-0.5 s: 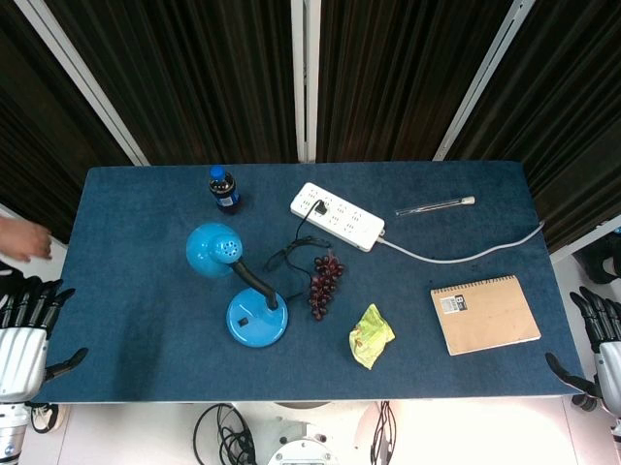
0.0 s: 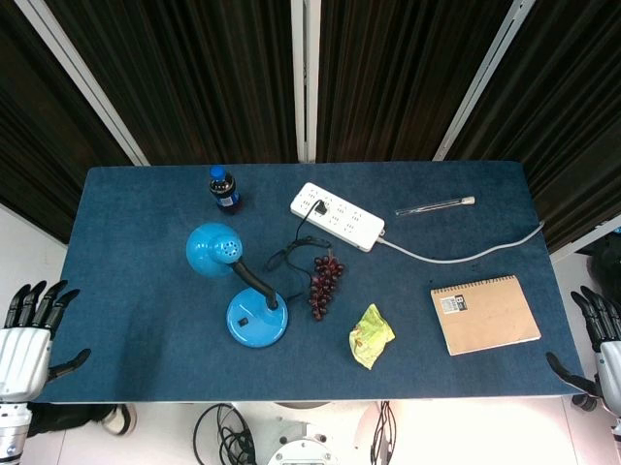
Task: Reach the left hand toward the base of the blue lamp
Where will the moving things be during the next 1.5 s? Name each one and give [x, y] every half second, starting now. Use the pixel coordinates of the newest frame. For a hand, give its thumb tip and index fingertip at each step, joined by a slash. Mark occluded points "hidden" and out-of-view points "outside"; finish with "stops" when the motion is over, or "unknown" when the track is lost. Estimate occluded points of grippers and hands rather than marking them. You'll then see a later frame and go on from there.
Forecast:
left robot hand: [89, 352]/[79, 291] [133, 351]/[140, 294] [207, 353]/[228, 313] [213, 356]/[240, 318]

